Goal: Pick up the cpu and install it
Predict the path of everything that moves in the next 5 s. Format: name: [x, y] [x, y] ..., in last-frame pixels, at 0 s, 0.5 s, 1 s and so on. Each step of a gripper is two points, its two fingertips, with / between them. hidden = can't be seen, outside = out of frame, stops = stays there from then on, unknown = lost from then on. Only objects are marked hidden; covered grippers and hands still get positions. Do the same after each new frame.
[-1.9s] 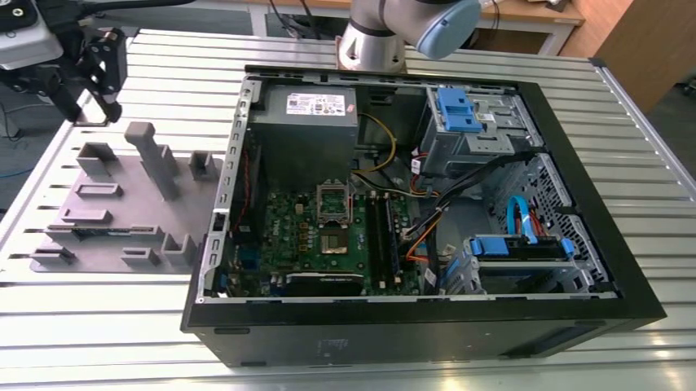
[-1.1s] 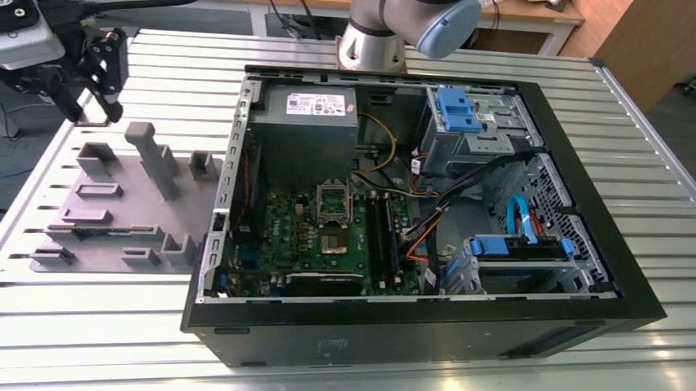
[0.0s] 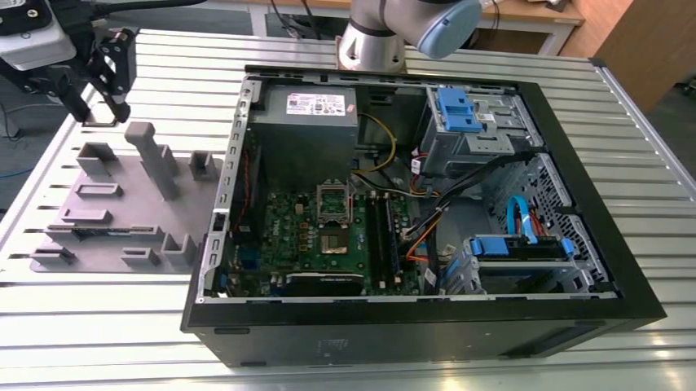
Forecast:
square silver CPU chip: [101, 117] [105, 117] [110, 117] [115, 117] [120, 117] [126, 118] [133, 118] [141, 118] [148, 118] [155, 118] [162, 118]
gripper: [132, 135]/[99, 136] [136, 135]/[103, 136] [140, 135]/[108, 136] [145, 135]/[112, 136] [149, 135]/[117, 136] [155, 135]/[122, 136] [161, 135]/[129, 136] [168, 135]/[136, 136] [175, 135]/[143, 136] [182, 135]/[150, 136] [188, 135]/[156, 136]

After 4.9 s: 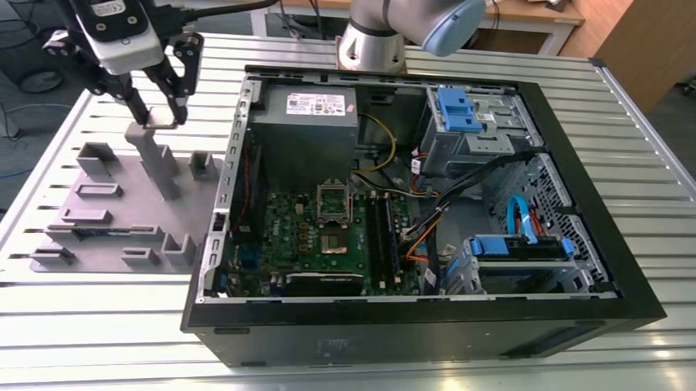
square silver CPU chip: [161, 118] [167, 119] [173, 119] [179, 119] [184, 119] [188, 119] [189, 119] [191, 119] stops
gripper: [187, 135]/[155, 136] [193, 135]/[161, 136] [198, 135]/[167, 136] [204, 135]/[172, 136] [209, 135]/[178, 136] [212, 135]/[181, 136] [213, 135]/[181, 136] [215, 135]/[183, 136] stops

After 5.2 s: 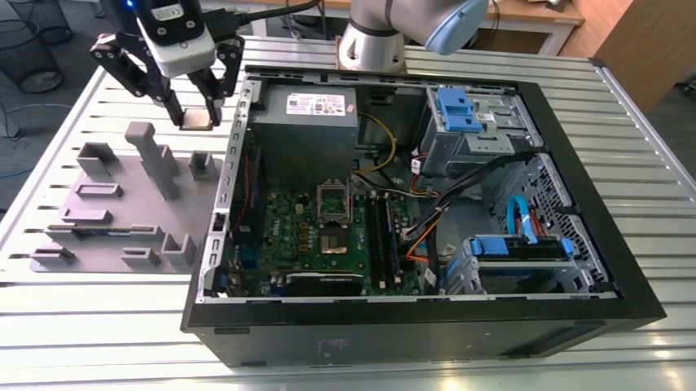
square silver CPU chip: [197, 119] [199, 119] [204, 120] [210, 121] [210, 119] [210, 118] [210, 116] [217, 117] [227, 117] [241, 118] [256, 118]
gripper: [221, 135]/[189, 136] [223, 135]/[191, 136] [227, 135]/[196, 136] [233, 135]/[202, 136] [235, 135]/[203, 136] [234, 134]/[203, 135] [234, 132]/[202, 133] [238, 132]/[206, 133] [248, 132]/[217, 133] [261, 132]/[230, 133] [276, 132]/[245, 133]

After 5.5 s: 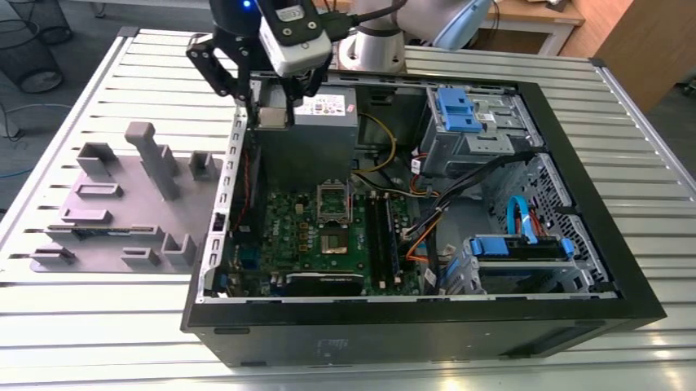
square silver CPU chip: [272, 118] [289, 119] [306, 119] [325, 120] [341, 121] [341, 121] [342, 124] [343, 129] [343, 137] [342, 145] [341, 153]
gripper: [291, 132]/[260, 133] [307, 132]/[276, 133] [324, 132]/[293, 133] [341, 132]/[311, 133] [356, 132]/[325, 133] [357, 132]/[327, 133] [358, 134]/[327, 135] [358, 141]/[327, 141] [358, 148]/[327, 148] [358, 156]/[327, 156] [358, 164]/[327, 165]

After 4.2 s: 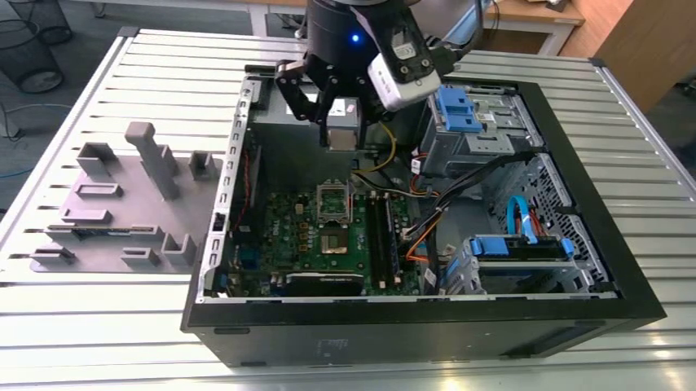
square silver CPU chip: [343, 140] [342, 149] [341, 156] [340, 163] [340, 166] [340, 169] [340, 171] [340, 174] [340, 176] stops
gripper: [358, 151]/[327, 151] [358, 159]/[327, 160] [358, 167]/[328, 168] [358, 173]/[327, 174] [358, 176]/[328, 177] [358, 180]/[328, 181] [357, 183]/[328, 184] [357, 185]/[328, 185] [357, 186]/[328, 187] stops

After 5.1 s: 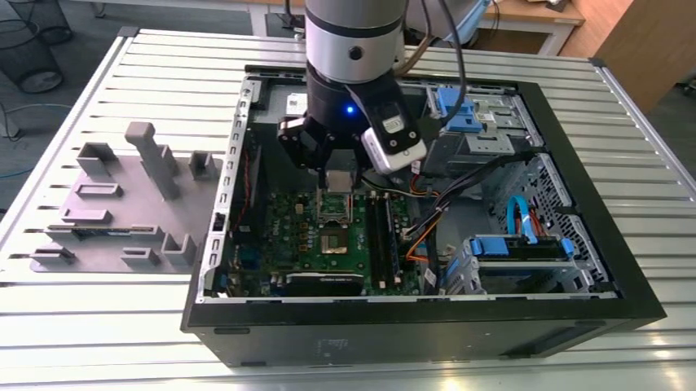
square silver CPU chip: [339, 181] [338, 184] [338, 184] [338, 185] [338, 185] [338, 189] [337, 192] [337, 197] [337, 202] [337, 208] [336, 213]
gripper: [356, 191]/[328, 192] [356, 193]/[328, 194] [356, 194]/[328, 195] [356, 195]/[328, 195] [356, 195]/[328, 196] [356, 196]/[328, 197] [356, 200]/[328, 201] [355, 206]/[328, 207] [355, 212]/[328, 213] [355, 218]/[328, 219] [355, 222]/[328, 223]

